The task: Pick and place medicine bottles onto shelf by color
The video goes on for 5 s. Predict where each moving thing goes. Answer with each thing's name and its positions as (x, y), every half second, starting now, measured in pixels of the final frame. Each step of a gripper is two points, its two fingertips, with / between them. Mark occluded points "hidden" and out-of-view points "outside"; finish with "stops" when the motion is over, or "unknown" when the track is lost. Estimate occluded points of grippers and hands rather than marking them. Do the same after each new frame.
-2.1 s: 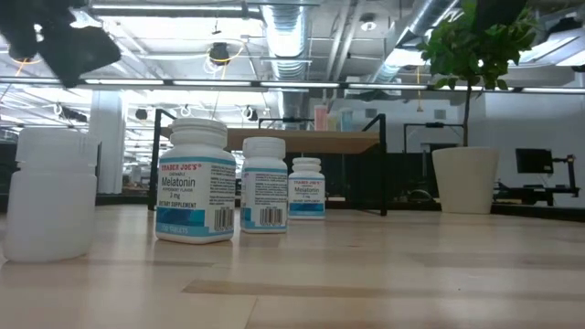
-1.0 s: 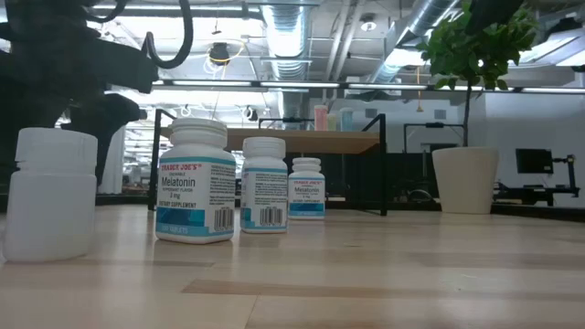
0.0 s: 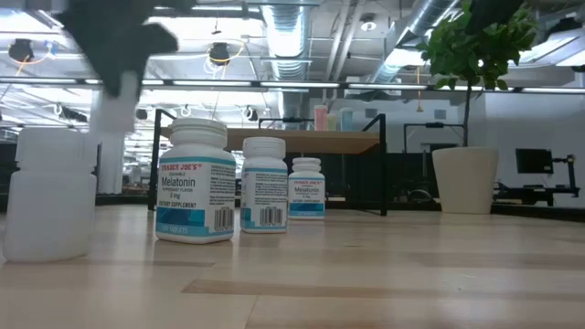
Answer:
small white bottle: (117, 103) (196, 68) (212, 99) (214, 117) (214, 119) (215, 121) (215, 122) (215, 122) (215, 122) (215, 122) hidden
robot's left gripper: (135, 100)/(123, 97) (211, 53)/(209, 51) (205, 105)/(209, 105) (213, 112)/(218, 112) (215, 113)/(223, 112) (237, 79)/(243, 74) (225, 29)/(219, 12) (174, 43)/(150, 25) (181, 117)/(163, 107) (184, 174)/(170, 175) (216, 175)/(204, 177)

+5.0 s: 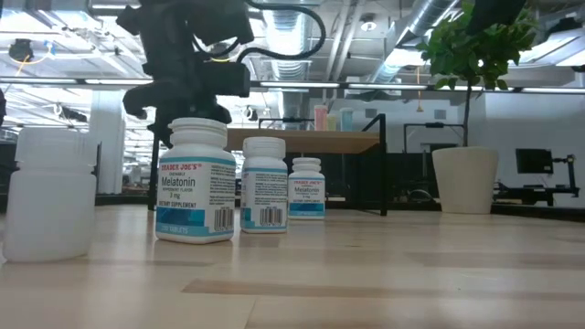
white bottle with tan label: hidden hidden hidden hidden (217, 133) (209, 99) (201, 76) (203, 99) (206, 112) (206, 114) (205, 117)
robot's left gripper: (214, 176)/(202, 178) (226, 171)/(216, 173) (228, 178)/(219, 180) (225, 190)/(215, 193) (228, 174)/(224, 175) (208, 98)/(201, 97) (202, 72)/(200, 70) (207, 101)/(207, 98) (207, 109)/(208, 106) stops

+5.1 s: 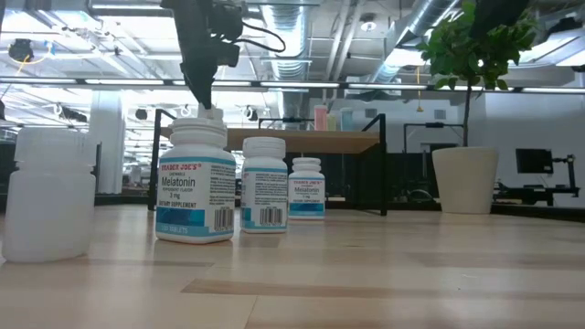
plain white bottle: (51, 195) (51, 195) (51, 195) (51, 195) (51, 195) (51, 195) (56, 195) (60, 195) (63, 196) (65, 196) (75, 188)
robot's left gripper: (206, 110)/(206, 108) (209, 88)/(210, 85) (197, 54)/(195, 40) (165, 37)/(154, 18) (133, 63)/(112, 38) (70, 105)/(16, 78) (38, 196)/outside (59, 185)/outside (60, 188)/outside (129, 177)/(53, 152) (129, 176)/(67, 161)
robot's right gripper: (479, 19)/(474, 37) (480, 19)/(474, 37) (480, 19)/(474, 37) (503, 3)/(491, 26) outside/(513, 13) outside/(529, 4) stops

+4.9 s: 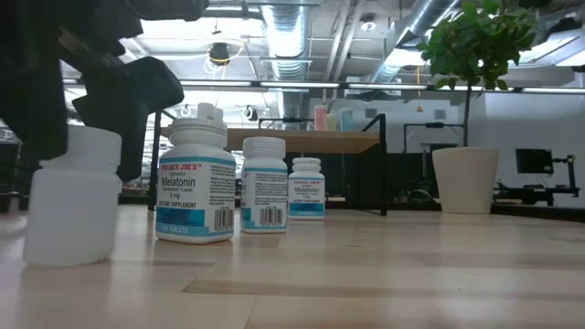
plain white bottle: (74, 196) (79, 158) (106, 108) (198, 58) (221, 83) (208, 102) (199, 108) (190, 113) stops
robot's left gripper: (131, 177)/(60, 160) (114, 174)/(81, 165) (115, 91)/(90, 74) (211, 45)/(211, 37) (218, 80)/(221, 77) (199, 96)/(203, 93) (189, 100)/(196, 98) (188, 101)/(197, 98) (177, 61)/(183, 54) (136, 18)/(138, 1) (148, 16)/outside
robot's right gripper: outside/(530, 4) outside/(530, 4) outside/(530, 4) outside/(530, 5) outside/(529, 4) outside/(529, 4) outside/(530, 4) outside/(530, 4) outside (394, 62)/(394, 73) (336, 113)/(341, 119)

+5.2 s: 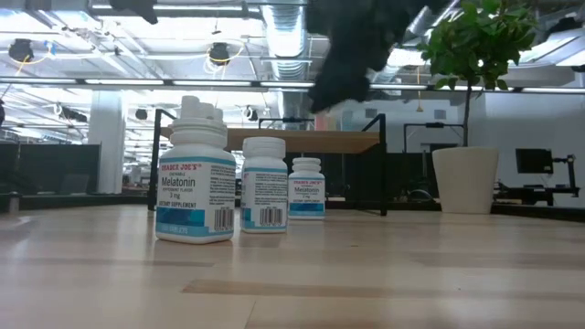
blue-labeled melatonin bottle: (196, 181) (196, 181) (196, 181) (204, 182) (225, 186) stops
blue-labeled melatonin bottle: (264, 186) (264, 186) (264, 186) (269, 186) (282, 186) (287, 187) stops
robot's left gripper: (154, 23)/(153, 7) (154, 35)/(148, 21) (154, 34)/(148, 21) (155, 34)/(148, 21) (155, 34)/(147, 21) (157, 34)/(149, 22) (155, 35)/(148, 23) (157, 36)/(151, 25) (164, 33)/(160, 21) stops
robot's right gripper: (313, 95)/(314, 111) (276, 75)/(281, 114) (134, 165)/(149, 170) (199, 201)/(199, 201) (233, 212)/(233, 212) (242, 127)/(244, 128) (356, 22)/(356, 23) (441, 1)/(441, 1) (461, 45)/(461, 46) (423, 84)/(419, 90) (380, 85)/(378, 94)

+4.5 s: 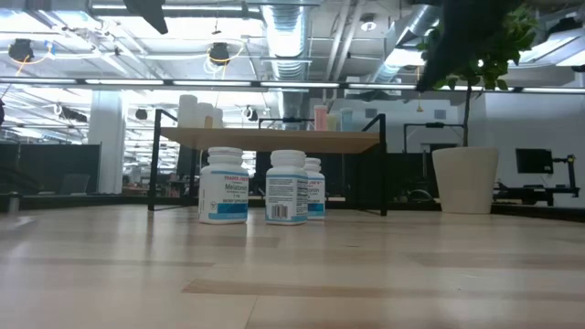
blue-labeled melatonin bottle: (306, 188) (306, 188) (306, 188) (306, 188) (306, 188) (306, 188) (304, 177) (289, 121) (280, 74) (281, 94) (288, 110)
robot's left gripper: (164, 33)/(160, 21) (164, 33)/(160, 21) (164, 33)/(160, 21) (166, 36)/(162, 24) (171, 47)/(167, 38) stops
robot's right gripper: (423, 84)/(419, 90) (380, 85)/(378, 94) (345, 117)/(344, 120) (324, 147)/(326, 143) (308, 175)/(310, 167) (303, 177)/(303, 172) (303, 181)/(304, 177) (285, 104)/(289, 108) (283, 70)/(287, 73) (280, 90)/(283, 92) (285, 102)/(287, 103)

